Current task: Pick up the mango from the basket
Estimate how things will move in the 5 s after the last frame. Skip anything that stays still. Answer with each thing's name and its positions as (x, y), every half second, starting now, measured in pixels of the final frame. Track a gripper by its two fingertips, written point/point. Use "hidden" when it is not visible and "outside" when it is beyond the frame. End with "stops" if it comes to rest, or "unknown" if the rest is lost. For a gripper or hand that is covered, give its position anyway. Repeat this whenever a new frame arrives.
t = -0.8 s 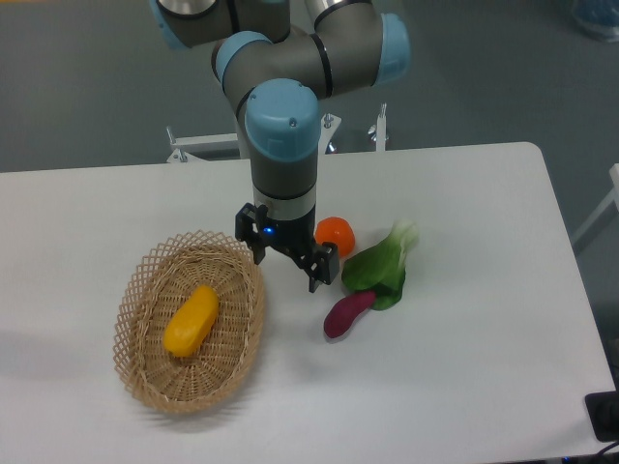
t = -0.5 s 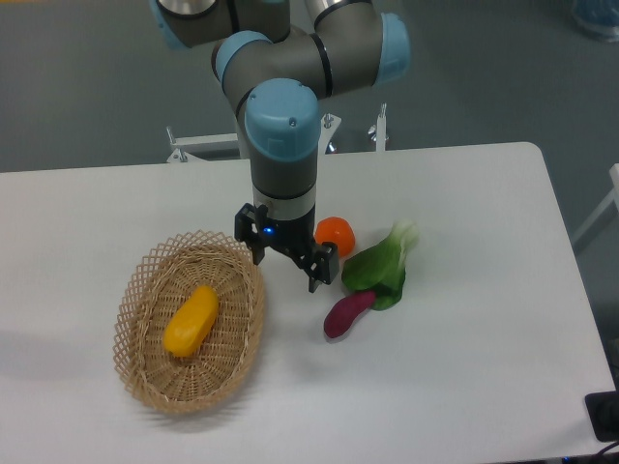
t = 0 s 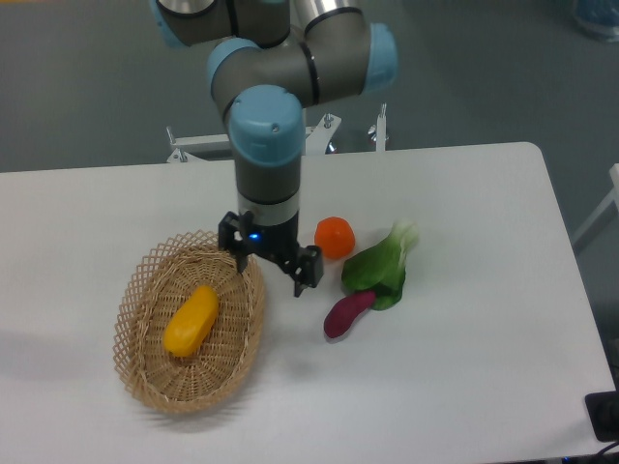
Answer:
yellow mango: (191, 321) (191, 321) (191, 321) (191, 321) (190, 321) (188, 320) (187, 320) (211, 319) (279, 310) (356, 284) (425, 260)
gripper: (298, 291)/(245, 270) (249, 293)/(199, 271) (206, 310)/(158, 289) (196, 328)/(150, 305) (201, 332)/(155, 310) (202, 333)/(157, 312) (199, 332)/(169, 318) (216, 329)/(192, 319) (289, 316)/(262, 307) (400, 291)/(371, 280) (439, 267)/(412, 253)

